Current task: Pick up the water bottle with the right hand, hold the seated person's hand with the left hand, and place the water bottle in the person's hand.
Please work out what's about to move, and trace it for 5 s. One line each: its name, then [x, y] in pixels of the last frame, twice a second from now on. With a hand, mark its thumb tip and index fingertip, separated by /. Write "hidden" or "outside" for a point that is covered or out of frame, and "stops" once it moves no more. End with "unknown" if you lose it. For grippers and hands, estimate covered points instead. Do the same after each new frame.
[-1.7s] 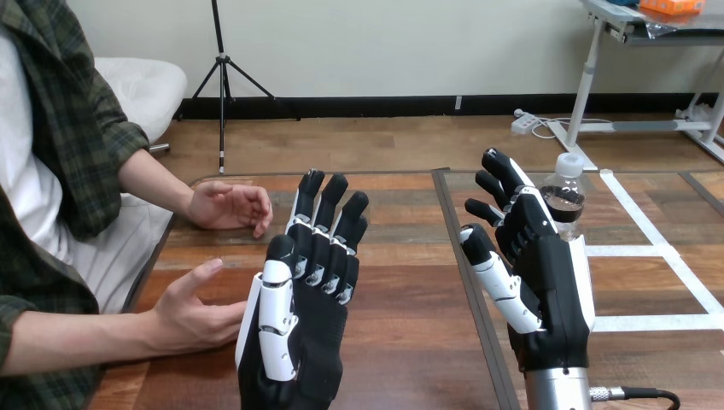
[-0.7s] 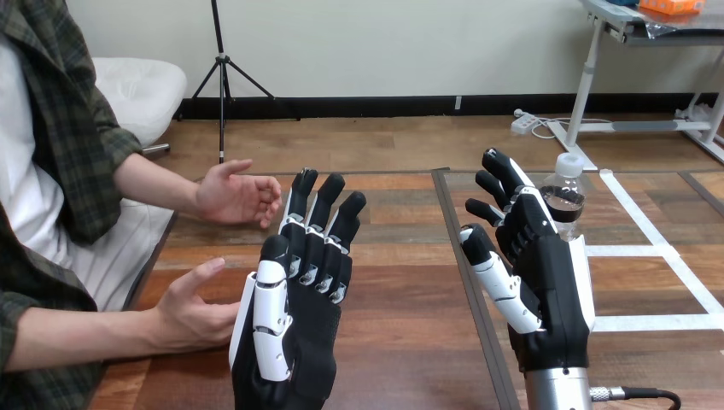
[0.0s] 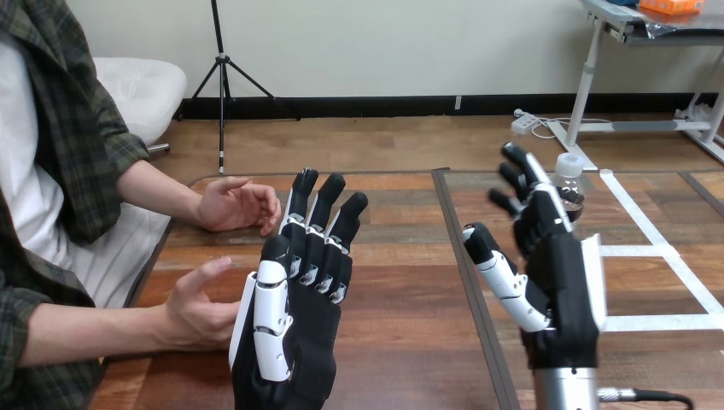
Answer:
left robot hand: [276, 240]/[308, 172] [277, 240]/[311, 174] [278, 240]/[315, 177] [278, 239]/[318, 181] [277, 238]/[322, 185] [267, 236]/[321, 189] [259, 237]/[318, 192] stops
right robot hand: [472, 228]/[508, 147] [482, 219]/[541, 126] [492, 210]/[574, 104] [505, 199]/[590, 99] [519, 189]/[606, 93] [524, 184]/[609, 91] [524, 183]/[607, 93] [522, 180]/[602, 98] [519, 175]/[594, 104] [515, 171]/[586, 109] [505, 170]/[582, 106]
human hand on the left: [228, 262]/[269, 301] [228, 267]/[266, 305] [228, 273]/[262, 308] [230, 274]/[259, 304] [232, 275]/[255, 300] [238, 275]/[257, 302] stops
human hand on the right: [248, 180]/[276, 199] [249, 177]/[275, 197] [250, 174]/[275, 194] [251, 187]/[273, 198] [252, 199]/[271, 203] [252, 208]/[270, 208] [252, 210]/[270, 209] [251, 211]/[270, 209] [251, 213]/[270, 211] stops

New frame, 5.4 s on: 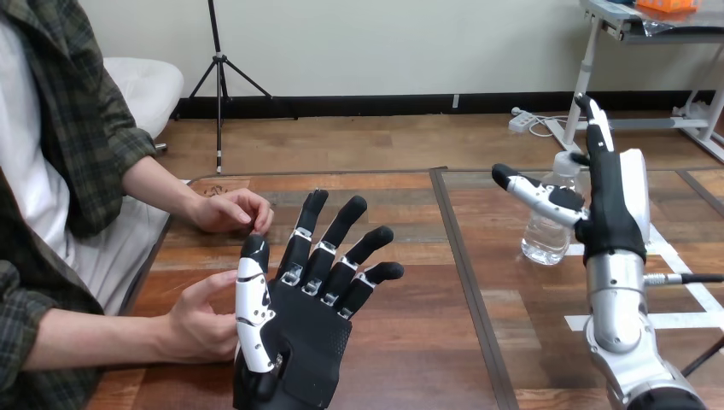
right robot hand: [497, 170]/[579, 97] [497, 165]/[580, 81] [501, 153]/[585, 62] [507, 152]/[590, 61] [509, 160]/[596, 72] [512, 164]/[603, 80] [515, 166]/[608, 86] [517, 169]/[611, 94] [516, 175]/[604, 104] [514, 181]/[598, 114] [513, 187]/[592, 123]
human hand on the left: [240, 275]/[258, 304] [240, 277]/[258, 305] [240, 279]/[259, 305] [240, 278]/[260, 304] [236, 275]/[259, 304] [236, 272]/[261, 299] [240, 269]/[265, 291] [243, 266]/[269, 285] stops
human hand on the right: [249, 220]/[267, 213] [248, 221]/[266, 214] [249, 221]/[266, 214] [257, 204]/[274, 203] [262, 190]/[281, 197] [260, 192]/[282, 200] [256, 199]/[281, 204] stops

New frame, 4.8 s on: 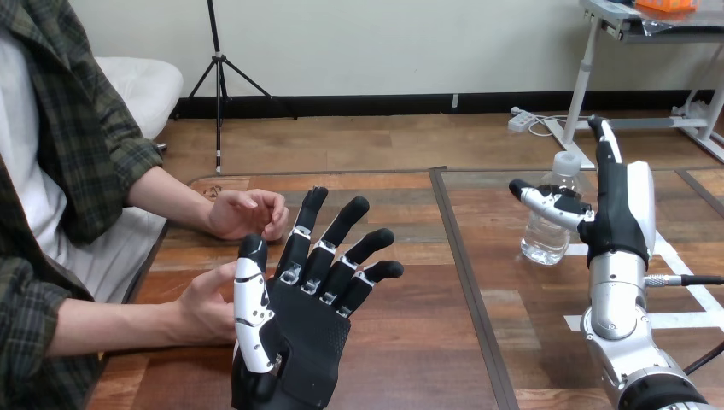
clear water bottle: [555, 212] [555, 212] [555, 212] [554, 212] [554, 212] [554, 212] [552, 212] [544, 213] [531, 218] [527, 220] [523, 222]
left robot hand: [255, 239]/[319, 190] [252, 236]/[318, 187] [250, 233]/[318, 183] [249, 233]/[318, 183] [247, 233]/[317, 183] [246, 234]/[317, 182] [245, 234]/[315, 182] stops
right robot hand: [514, 185]/[594, 120] [511, 190]/[589, 127] [509, 195]/[585, 135] [508, 194]/[584, 134] [509, 198]/[582, 139] [509, 201]/[579, 143] [508, 203]/[574, 147] [509, 206]/[566, 153] [509, 222]/[556, 178] [512, 226]/[551, 187] [514, 227]/[550, 191]

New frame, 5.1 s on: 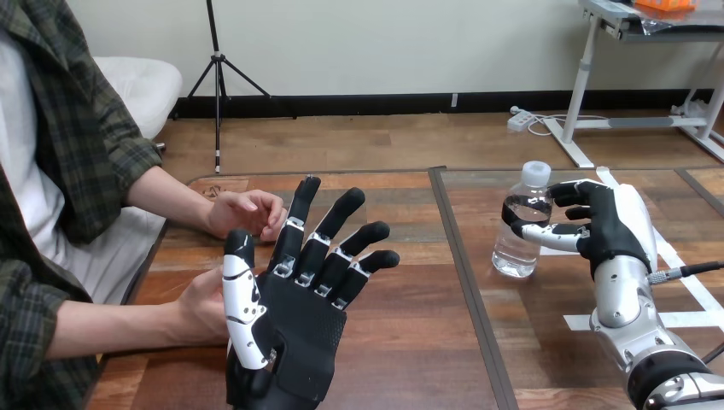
right robot hand: [515, 228]/[550, 191] [511, 226]/[558, 185] [507, 225]/[566, 179] [503, 223]/[574, 173] [500, 226]/[571, 173] [496, 227]/[567, 175] [489, 229]/[559, 178] [481, 229]/[549, 179] [478, 225]/[545, 179] [477, 221]/[544, 180] [475, 217]/[543, 181]

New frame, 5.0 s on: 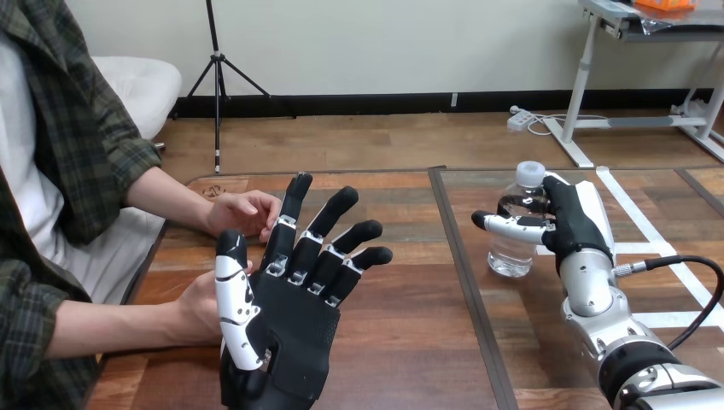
clear water bottle: [518, 222] [505, 229] [501, 232] [500, 233] [501, 233] [501, 234] [500, 236] [499, 239] [498, 239] [496, 231] [494, 223]
right robot hand: [475, 217]/[543, 181] [477, 217]/[530, 183] [476, 217]/[527, 183] [474, 217]/[526, 183] [474, 217]/[527, 183] [474, 218]/[527, 184] [474, 220]/[527, 186] [473, 224]/[526, 188] [472, 225]/[524, 188] [470, 218]/[521, 180] [468, 212]/[511, 173]

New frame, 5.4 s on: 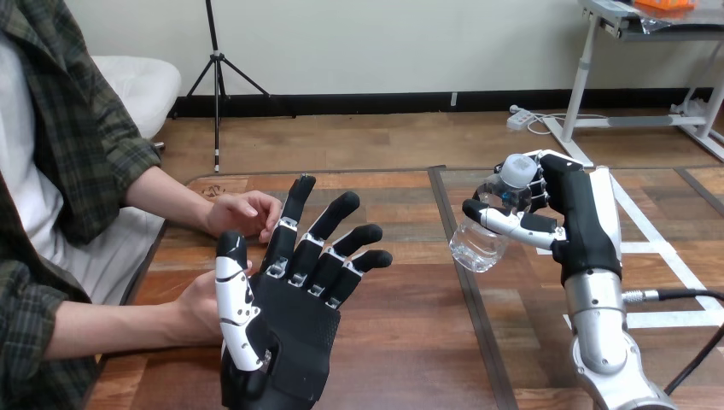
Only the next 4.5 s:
clear water bottle: [492, 216] [491, 221] [486, 225] [484, 225] [482, 226] [478, 230] [474, 236] [472, 240] stops
left robot hand: [232, 234]/[307, 178] [233, 234]/[306, 179] [225, 234]/[300, 178] [233, 234]/[304, 178] [265, 223]/[301, 169] [284, 243]/[306, 172] [336, 305]/[329, 197] [336, 348]/[321, 220] [288, 364]/[284, 237] [237, 367]/[239, 253]
right robot hand: [466, 206]/[503, 168] [464, 213]/[498, 172] [460, 219]/[490, 177] [457, 222]/[486, 177] [455, 224]/[484, 178] [452, 228]/[479, 181] [448, 234]/[476, 186] [446, 238]/[473, 191] stops

